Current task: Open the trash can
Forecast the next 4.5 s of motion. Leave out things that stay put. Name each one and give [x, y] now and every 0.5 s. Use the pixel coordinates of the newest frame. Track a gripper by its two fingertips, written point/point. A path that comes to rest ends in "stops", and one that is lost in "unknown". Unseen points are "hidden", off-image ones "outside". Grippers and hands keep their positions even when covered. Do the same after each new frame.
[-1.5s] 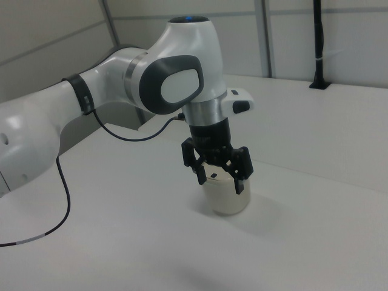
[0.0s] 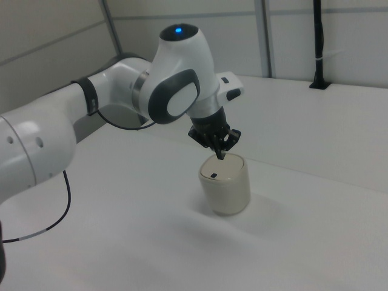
cream trash can lid: [222, 167] [222, 167] [222, 167] [222, 167] [224, 159] [227, 144] stops
gripper: [223, 157]/[223, 157] [223, 169]/[223, 169] [223, 171]/[223, 171] [225, 173]/[224, 173] [231, 162]/[231, 162] [240, 149]/[228, 147] [243, 165]/[212, 160] [232, 181]/[198, 174] [227, 179]/[194, 172] [233, 181]/[199, 175]

